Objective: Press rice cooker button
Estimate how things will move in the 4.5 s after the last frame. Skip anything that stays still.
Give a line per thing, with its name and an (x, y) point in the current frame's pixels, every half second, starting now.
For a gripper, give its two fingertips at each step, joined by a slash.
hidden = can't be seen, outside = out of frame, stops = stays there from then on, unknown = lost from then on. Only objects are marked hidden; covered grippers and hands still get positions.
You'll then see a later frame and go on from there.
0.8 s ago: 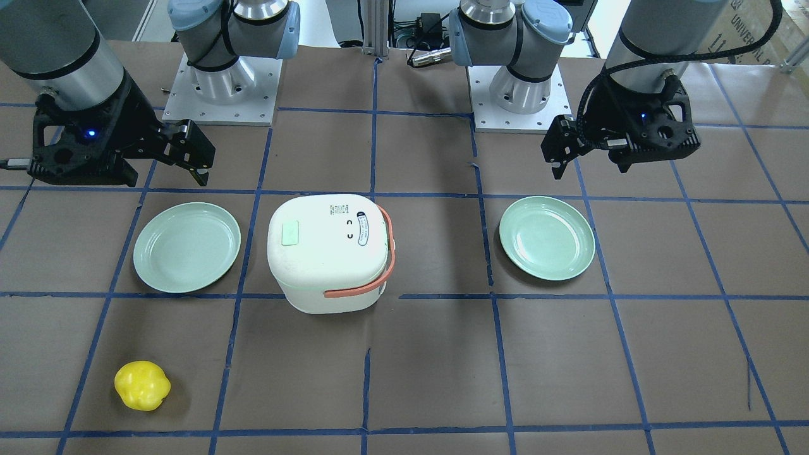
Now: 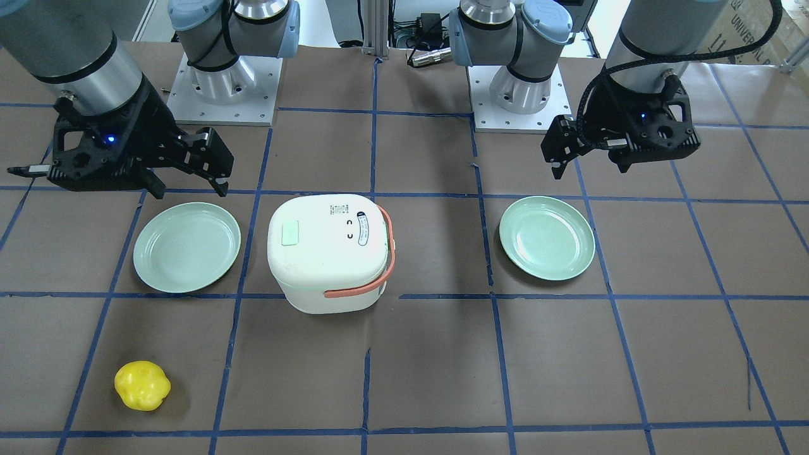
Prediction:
white rice cooker lid: (327, 240) (327, 240) (327, 240) (327, 240) (327, 240) (328, 240) (328, 239) (330, 238) (358, 216) (375, 203)
robot's right gripper: (226, 191)/(163, 192) (267, 220)/(240, 221) (272, 233)/(269, 233) (280, 234)/(276, 234) (283, 234)/(279, 235) (291, 236)/(288, 236) (292, 239)/(288, 239) (291, 237)/(285, 238) (284, 209)/(246, 208) (227, 203)/(157, 204)

